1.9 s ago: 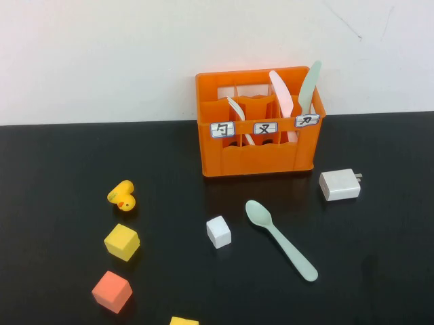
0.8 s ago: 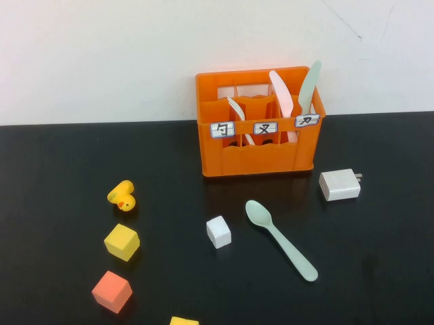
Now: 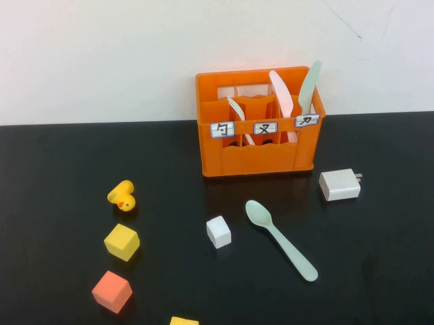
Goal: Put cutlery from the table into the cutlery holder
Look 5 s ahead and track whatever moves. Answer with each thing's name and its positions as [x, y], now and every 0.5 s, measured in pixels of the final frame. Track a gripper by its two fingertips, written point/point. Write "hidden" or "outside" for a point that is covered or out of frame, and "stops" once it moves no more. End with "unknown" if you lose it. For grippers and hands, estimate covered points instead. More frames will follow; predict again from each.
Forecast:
robot's left gripper: outside outside outside outside outside outside outside outside outside [47, 296]/[47, 296] [51, 292]/[51, 292]
robot's right gripper: outside outside outside outside outside outside outside outside outside outside [332, 218]/[332, 218]

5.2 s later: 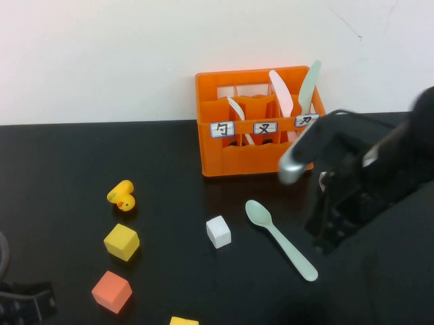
mint green plastic spoon: [281, 240] [281, 240] [281, 240] [280, 240] [277, 236] [263, 191] [252, 90] [231, 48] [205, 53] [204, 74] [216, 102]
robot's left gripper: [51, 292]/[51, 292] [51, 292]/[51, 292] [53, 291]/[53, 291] [59, 294]/[59, 294] [59, 294]/[59, 294] [60, 289]/[60, 289] [60, 288]/[60, 288] [60, 282]/[60, 282] [61, 283]/[61, 283] [61, 284]/[61, 284] [62, 286]/[62, 286]
robot's right gripper: [312, 228]/[312, 228] [281, 255]/[293, 238] [271, 250]/[285, 229] [267, 253]/[281, 233] [272, 245]/[276, 239] [260, 202]/[265, 196] [242, 71]/[250, 68] [227, 52]/[236, 49] [195, 44]/[203, 41] [189, 52]/[196, 47] [192, 61]/[204, 54]

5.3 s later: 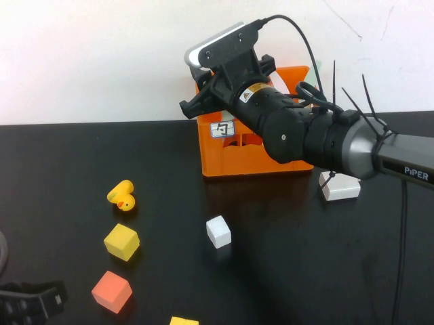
robot's left gripper: [63, 290]/[63, 290] [50, 278]/[50, 278] [3, 289]/[3, 289] [6, 291]/[6, 291] [3, 289]/[3, 289] [3, 289]/[3, 289] [0, 288]/[1, 288] [0, 287]/[0, 287] outside outside outside
robot's right gripper: [193, 71]/[208, 63] [201, 30]/[202, 29] [258, 77]/[258, 77] [347, 176]/[347, 176] [422, 241]/[422, 241] outside outside outside outside outside outside

